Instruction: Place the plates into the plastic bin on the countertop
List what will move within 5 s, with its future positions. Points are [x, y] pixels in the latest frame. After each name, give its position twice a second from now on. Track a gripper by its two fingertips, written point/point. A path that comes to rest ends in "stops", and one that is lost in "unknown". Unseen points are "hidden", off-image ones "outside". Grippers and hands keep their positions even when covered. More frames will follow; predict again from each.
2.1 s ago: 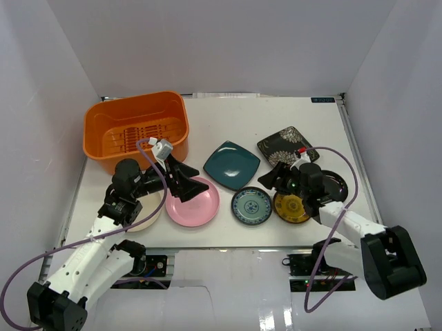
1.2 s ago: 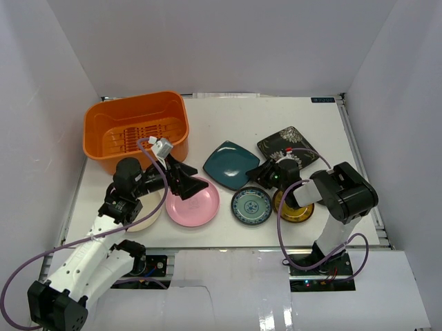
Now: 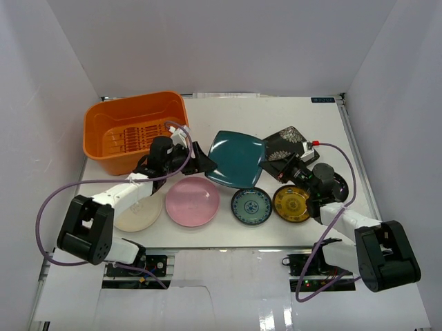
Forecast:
teal square plate: [235, 159] [237, 160] [194, 128] [143, 105] [146, 129] [146, 133] stops
black floral square plate: [288, 151] [288, 151] [288, 151] [288, 151] [288, 151] [288, 151] [288, 151] [284, 149] [270, 141] [254, 151] [242, 152]
robot's left gripper: [206, 167]/[217, 165] [215, 159]/[215, 159] [180, 118]/[180, 118] [122, 122]/[122, 122] [127, 135]/[132, 126] [112, 122]/[126, 106] [168, 120]/[185, 113] [192, 161]/[205, 162] [201, 160]/[214, 160] [224, 153]/[236, 153] [230, 155]/[230, 155]
robot's right gripper: [260, 162]/[260, 162] [260, 167]/[261, 169] [260, 168]/[264, 171] [260, 181]/[269, 183] [262, 180]/[272, 182] [282, 160]/[292, 166] [299, 162]/[308, 172] [291, 162]/[291, 162] [287, 154]/[287, 154] [276, 159]/[276, 159] [270, 162]/[274, 165]

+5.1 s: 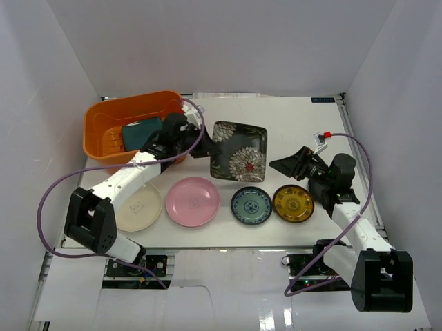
black floral square plate: [239, 152] [145, 111] [151, 129] [153, 133] stops
cream round plate: [135, 206] [135, 206] [135, 206] [135, 206] [135, 206] [135, 206] [135, 206] [138, 180] [139, 142] [133, 113] [147, 131]
pink round plate: [193, 201] [193, 201] [193, 201] [193, 201] [193, 202] [198, 197] [214, 187] [225, 194] [231, 198] [231, 198] [225, 192]
robot's left gripper: [219, 149]/[219, 149] [131, 117]/[131, 117] [135, 137]/[139, 133] [119, 125]/[136, 112] [141, 160]/[151, 156] [161, 187]/[175, 184] [158, 196]/[166, 195] [173, 188]/[173, 188] [169, 123]/[169, 123] [154, 107]/[154, 107] [152, 121]/[169, 118]
robot's right gripper: [270, 163]/[276, 165] [269, 172]/[278, 172] [254, 184]/[264, 183] [228, 188]/[240, 185] [208, 191]/[220, 187] [216, 188]/[216, 188] [238, 174]/[238, 174] [249, 176]/[249, 176] [253, 185]/[253, 185] [254, 186]/[254, 186] [247, 180]/[247, 180]

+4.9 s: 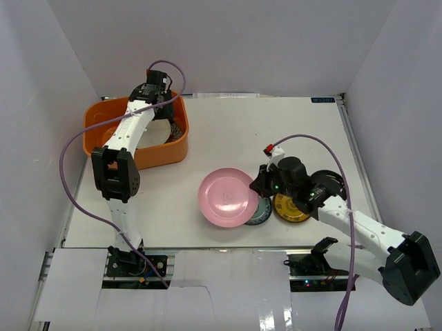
pink round plate: [228, 197] [216, 174] [212, 176] [186, 148] [140, 117] [150, 128] [154, 130] stops
small blue patterned plate: [251, 206] [251, 206] [251, 206] [251, 206] [251, 206] [251, 206] [251, 206] [251, 206] [251, 206] [247, 194] [190, 107]
small black round plate: [328, 188] [328, 188] [328, 188] [328, 188] [328, 188] [328, 188] [328, 188] [328, 188] [325, 182] [319, 169] [300, 137]
robot's left gripper: [153, 119]/[168, 117] [161, 123]/[178, 121] [187, 173]/[192, 172] [174, 121]/[174, 121] [120, 130]/[123, 128] [115, 122]/[131, 108] [208, 176]/[224, 178] [218, 202]/[235, 205] [235, 199]/[239, 200] [232, 191]/[232, 191] [158, 96]/[158, 96]
robot's right gripper: [250, 185]/[250, 185] [238, 162]/[238, 162] [235, 163]/[235, 163] [235, 166]/[250, 161] [249, 191]/[263, 185] [258, 192]/[267, 190] [291, 179]/[291, 179] [336, 193]/[346, 209] [328, 193]/[330, 198] [330, 184]/[330, 184] [308, 148]/[308, 148]

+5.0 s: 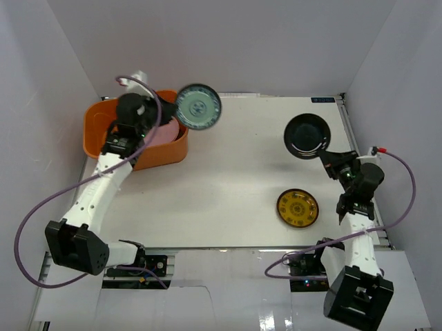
small blue patterned plate: [198, 107] [145, 115] [152, 133] [153, 133] [153, 133] [153, 133] [153, 133] [153, 133] [153, 133] hidden hidden
small black round plate: [307, 137] [242, 145] [216, 153] [210, 157] [207, 159] [208, 159] [211, 158] [196, 144] [154, 130] stops
small yellow patterned plate: [298, 208] [298, 208] [298, 208] [298, 208] [298, 208] [298, 208] [293, 204] [275, 193] [248, 188] [231, 181] [222, 175]
robot's left gripper: [178, 108]/[178, 108] [128, 124]/[128, 124] [125, 130]/[140, 116] [181, 160]/[193, 158] [192, 165]/[192, 165] [192, 164]/[192, 164] [195, 168]/[195, 168] [191, 132]/[191, 132] [130, 122]/[130, 122] [132, 129]/[146, 115] [188, 173]/[201, 170]
robot's right gripper: [319, 151]/[319, 151] [259, 147]/[259, 147] [236, 153]/[236, 153] [228, 158]/[228, 158] [225, 165]/[238, 166] [310, 185]/[323, 196] [308, 207]/[314, 213] [295, 198]/[295, 198] [270, 183]/[270, 183] [251, 178]/[251, 178] [242, 167]/[242, 167]

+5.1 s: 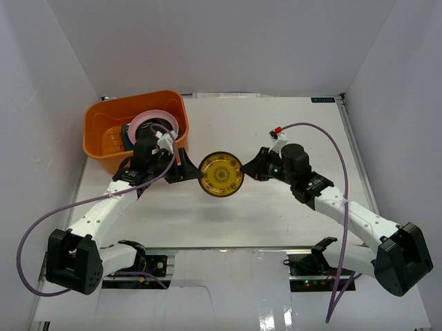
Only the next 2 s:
small yellow patterned plate: [221, 174] [200, 145] [159, 111] [145, 129] [151, 132]
robot's left gripper: [192, 176]/[202, 174] [199, 158]/[199, 158] [137, 116]/[137, 116] [125, 137]/[131, 131] [122, 121]/[137, 108]
robot's right gripper: [241, 168]/[241, 168] [236, 166]/[248, 165] [244, 183]/[257, 180] [247, 190]/[261, 187] [254, 177]/[270, 175]

